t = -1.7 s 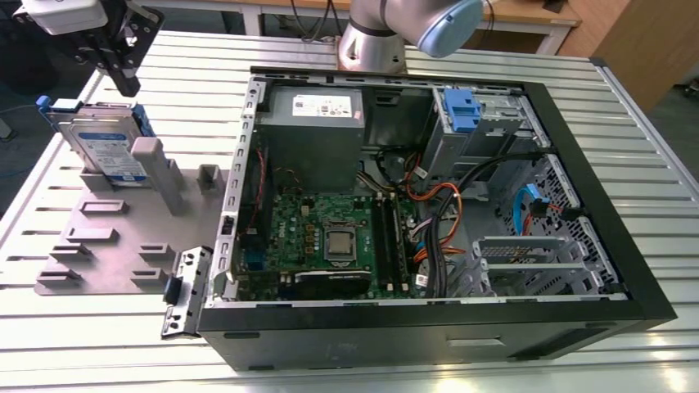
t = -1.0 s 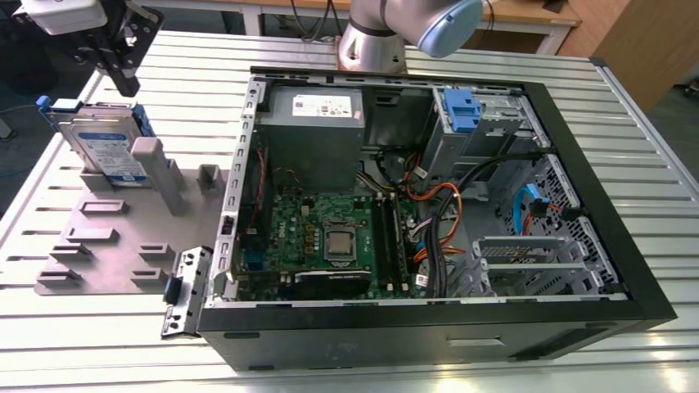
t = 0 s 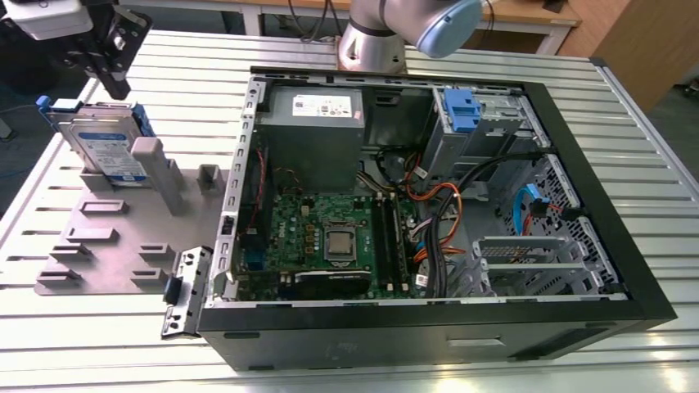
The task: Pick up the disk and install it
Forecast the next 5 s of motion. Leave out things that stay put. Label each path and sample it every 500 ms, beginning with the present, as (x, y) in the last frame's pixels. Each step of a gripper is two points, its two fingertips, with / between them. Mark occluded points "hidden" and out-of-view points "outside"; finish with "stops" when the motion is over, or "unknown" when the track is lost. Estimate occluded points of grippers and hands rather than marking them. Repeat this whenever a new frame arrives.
black robot gripper: (119, 96)/(126, 94) (107, 99)/(113, 97) (99, 100)/(106, 98) stops

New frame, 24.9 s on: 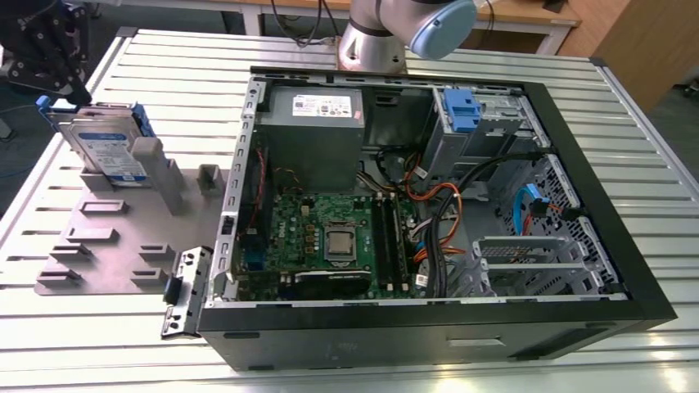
black robot gripper: (84, 104)/(88, 102) (86, 105)/(90, 102) (87, 106)/(92, 103) (90, 107)/(93, 104) (91, 107)/(94, 104) (87, 110)/(96, 100) (84, 114)/(98, 96) (83, 117)/(100, 95) (82, 120)/(102, 94) stops

